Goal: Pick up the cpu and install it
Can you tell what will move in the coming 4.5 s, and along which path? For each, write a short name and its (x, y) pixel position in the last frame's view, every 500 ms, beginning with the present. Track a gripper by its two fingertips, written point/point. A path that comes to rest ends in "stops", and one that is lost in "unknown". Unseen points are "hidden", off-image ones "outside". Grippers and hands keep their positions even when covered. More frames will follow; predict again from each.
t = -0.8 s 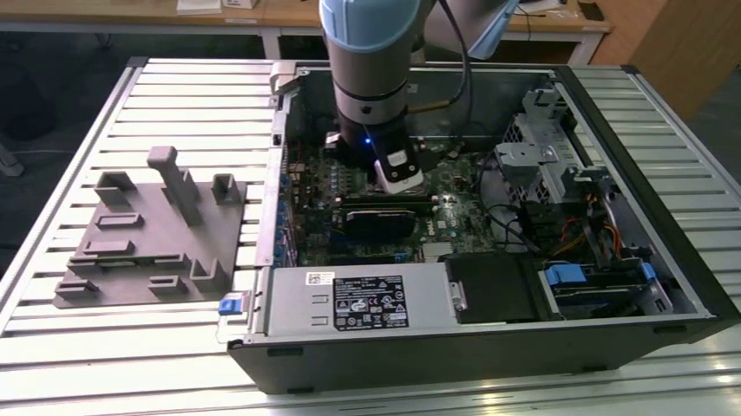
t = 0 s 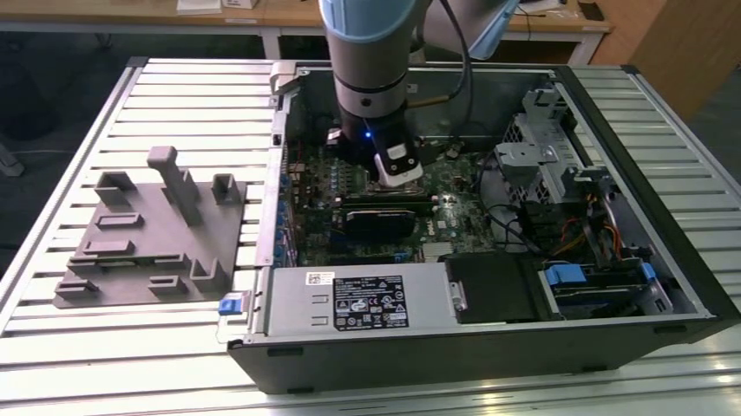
gripper: (377, 182)/(377, 182) (379, 183)/(379, 183) (383, 182)/(382, 182) (387, 181)/(386, 181) (390, 181)/(390, 181) (393, 179)/(393, 179) (395, 176)/(394, 176) stops

